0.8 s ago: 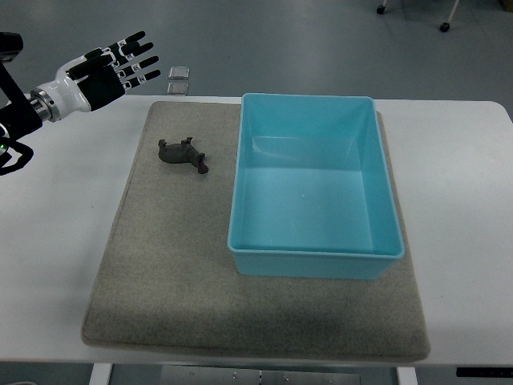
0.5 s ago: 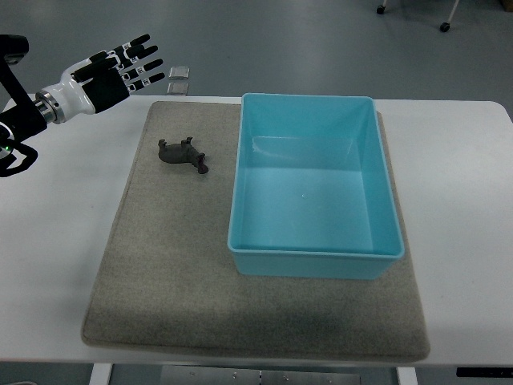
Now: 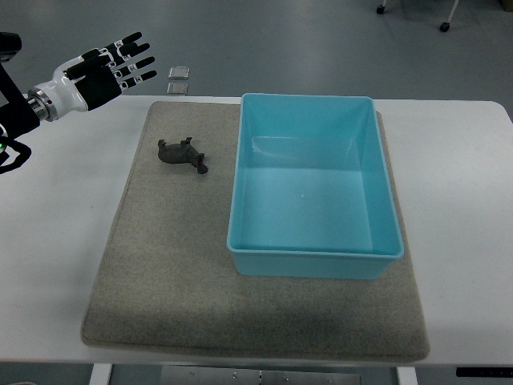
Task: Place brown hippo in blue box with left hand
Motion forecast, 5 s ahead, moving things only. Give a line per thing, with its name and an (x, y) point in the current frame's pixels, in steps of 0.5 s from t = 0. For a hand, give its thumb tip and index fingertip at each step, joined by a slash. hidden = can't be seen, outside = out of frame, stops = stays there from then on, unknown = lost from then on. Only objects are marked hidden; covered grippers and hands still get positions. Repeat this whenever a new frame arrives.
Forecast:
left robot hand: (109, 59)/(141, 34) (151, 63)/(146, 25) (166, 113)/(172, 65) (159, 146)/(181, 82) (164, 167)/(194, 110) (172, 169)/(199, 129) (178, 169)/(203, 133) (182, 167)/(200, 143) (185, 164)/(199, 147) (187, 163)/(198, 149) (186, 153)/(197, 140)

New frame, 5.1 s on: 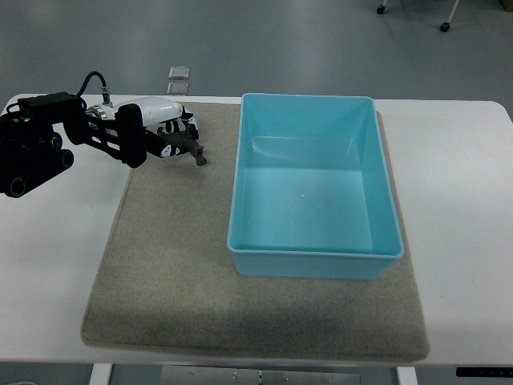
brown toy hippo: (182, 144) (188, 119) (203, 105) (252, 132) (293, 160) (301, 182) (305, 188) stops
left robot hand: (186, 151)/(197, 138) (191, 127)/(205, 114) (205, 113)/(221, 101) (254, 140)/(271, 129) (293, 164)/(316, 149) (296, 167)/(334, 126) (278, 132)/(310, 59) (221, 84)/(229, 34) (175, 70)/(178, 42) (140, 73)/(162, 49) (133, 73)/(165, 46)

